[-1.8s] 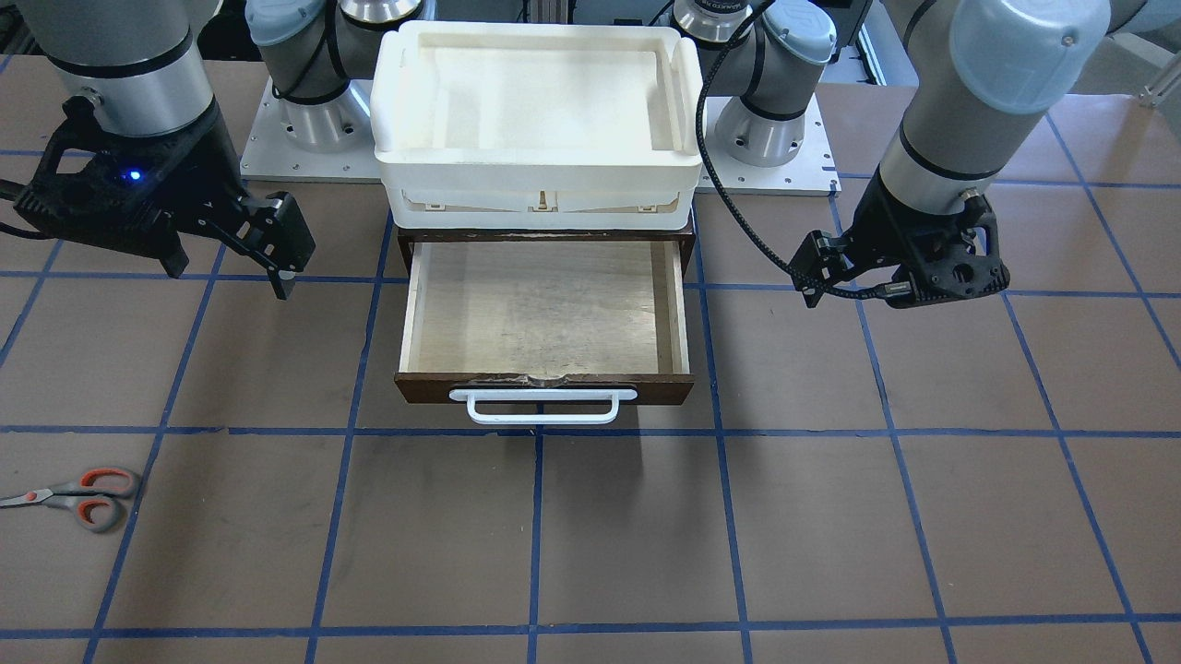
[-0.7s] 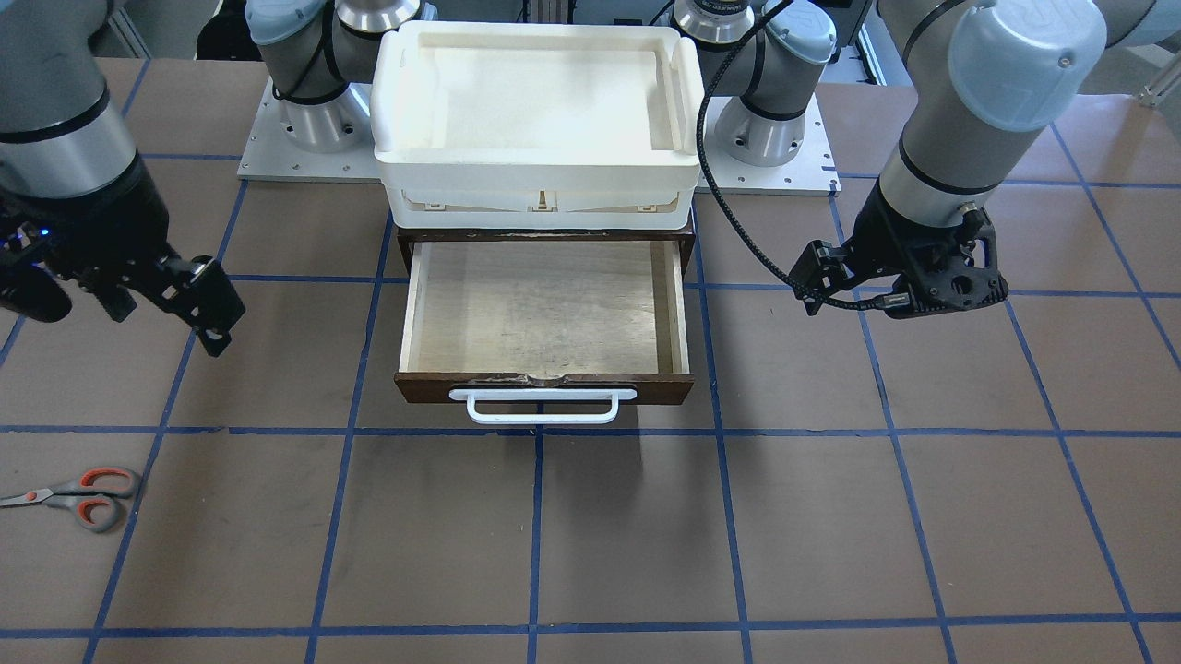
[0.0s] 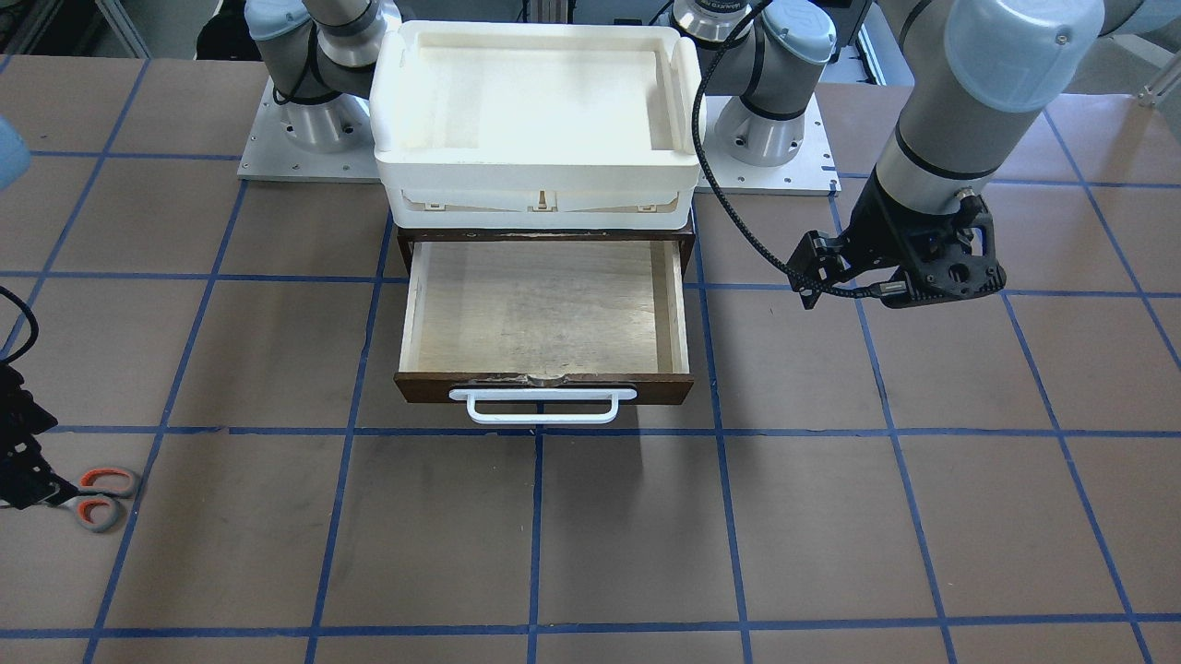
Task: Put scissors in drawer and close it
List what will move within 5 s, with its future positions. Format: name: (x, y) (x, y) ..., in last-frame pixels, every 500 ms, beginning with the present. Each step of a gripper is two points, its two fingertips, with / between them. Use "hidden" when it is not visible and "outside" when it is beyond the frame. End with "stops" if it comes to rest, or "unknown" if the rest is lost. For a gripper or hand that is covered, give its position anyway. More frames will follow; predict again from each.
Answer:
orange and grey scissors: (65, 498) (65, 498) (65, 498) (65, 498) (65, 498) (65, 497) (66, 495) (67, 491) (68, 482) (70, 473) (157, 437)
robot's left gripper: (894, 286)/(811, 299) (886, 285)/(803, 297) (891, 279)/(808, 291) (892, 258)/(808, 270) (894, 254)/(809, 266) (902, 244)/(816, 257) stops
robot's right gripper: (65, 494)/(46, 430) (36, 508)/(36, 438) (52, 503)/(55, 434) (25, 525)/(34, 457) (44, 531)/(54, 464) (52, 528)/(60, 467) (58, 519)/(63, 478) (62, 513)/(65, 486) (52, 511)/(55, 484) (51, 496)/(57, 467) (105, 465)/(113, 434)

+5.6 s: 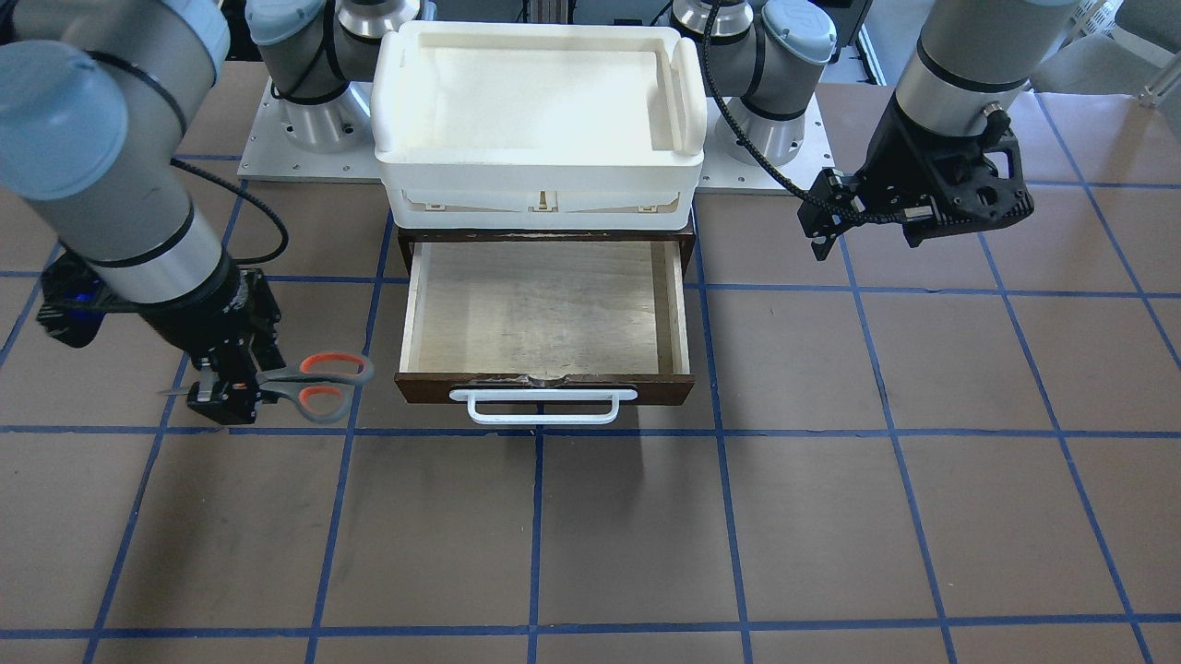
orange and grey scissors: (279, 387) (378, 369) (478, 350) (543, 336) (545, 331) (548, 327) (550, 323) (551, 319) (550, 316) (551, 321) (552, 327)
robot's right gripper: (269, 403)/(278, 372) (432, 366)/(440, 336) (513, 354)/(520, 325) (533, 346)/(540, 319) (535, 342)/(542, 315) (538, 336)/(544, 310) (541, 332)/(547, 306) (546, 328)/(550, 303) (544, 325)/(548, 300) (550, 330)/(553, 296) (560, 337)/(562, 302)

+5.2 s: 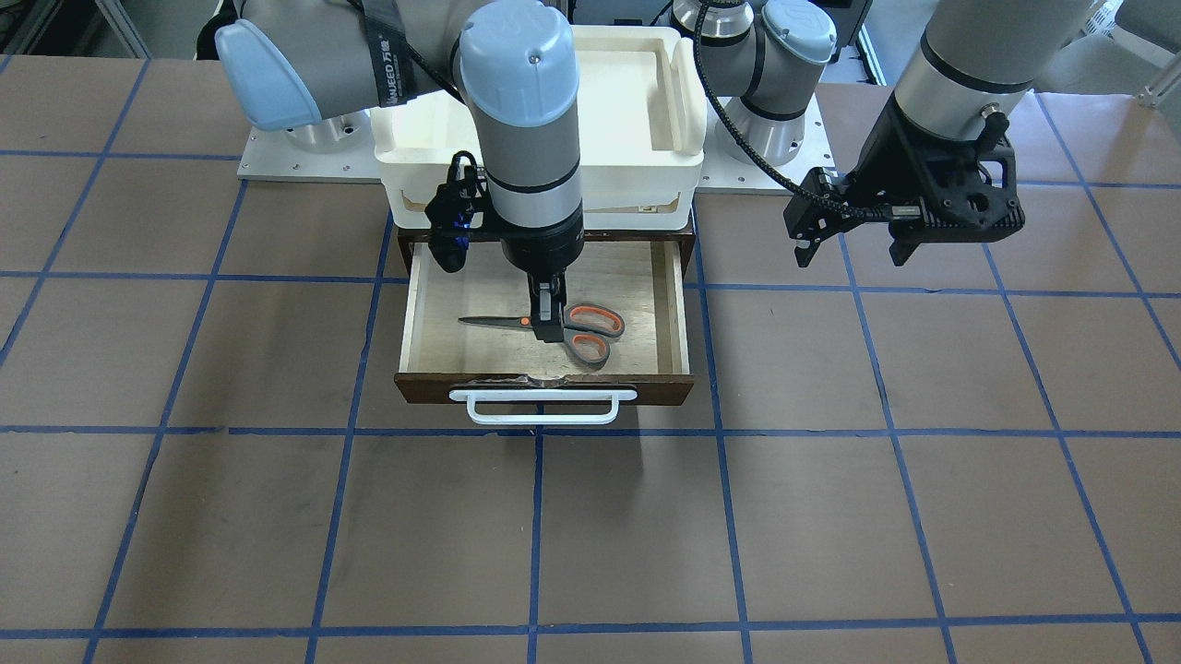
robot's left gripper: (893, 254)/(805, 257) (891, 285)/(801, 287) (834, 342)/(742, 336) (741, 423)/(651, 415) (672, 473)/(591, 473) (654, 476)/(579, 484) (659, 446)/(585, 456) (653, 436)/(579, 446) (651, 417)/(578, 428) (653, 402)/(580, 415) (650, 387)/(577, 400)
robot's right gripper: (553, 337)/(554, 302) (472, 349)/(467, 312) (354, 354)/(339, 314) (314, 340)/(305, 326) (280, 328)/(246, 300) (330, 303)/(246, 276) (332, 287)/(235, 276) (314, 272)/(213, 262) (316, 270)/(216, 259) (320, 269)/(221, 259) (342, 262)/(244, 261)

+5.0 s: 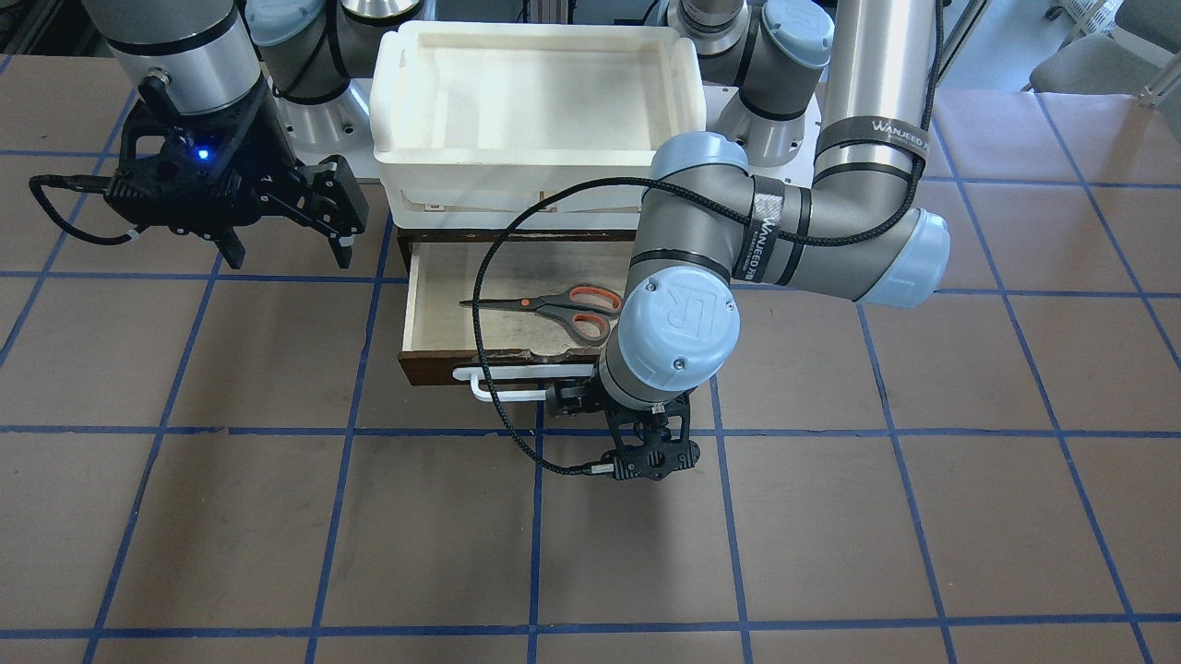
orange and grey scissors: (552, 308) (551, 293) (550, 279) (550, 265) (550, 253) hidden hidden hidden hidden hidden hidden
wooden drawer with white handle: (546, 304) (546, 290) (546, 275) (546, 261) (546, 248) (546, 241) (546, 234) (546, 229) stops
robot's left gripper: (650, 387)/(577, 400) (651, 372)/(579, 384) (653, 346)/(581, 359) (656, 322)/(586, 335) (657, 308)/(588, 321) (665, 294)/(596, 308) (661, 287)/(592, 301) (656, 280)/(588, 296) (657, 268)/(590, 285) (658, 267)/(591, 285) (678, 292)/(607, 313)
robot's right gripper: (342, 261)/(243, 261) (332, 257)/(233, 254) (333, 257)/(236, 254) (331, 257)/(234, 252) (329, 257)/(231, 252) (330, 257)/(232, 252) (331, 255)/(233, 255) (319, 255)/(220, 259) stops

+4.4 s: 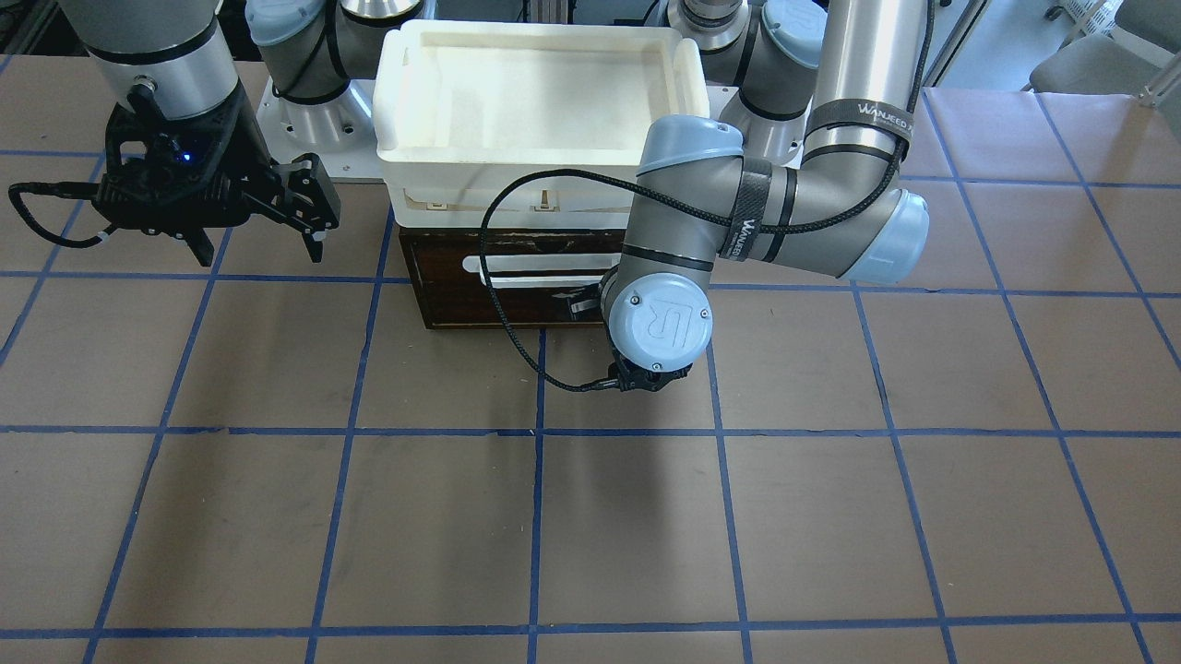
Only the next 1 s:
robot's left gripper: (657, 267)/(590, 284) (672, 286)/(602, 306) (753, 357)/(678, 381)

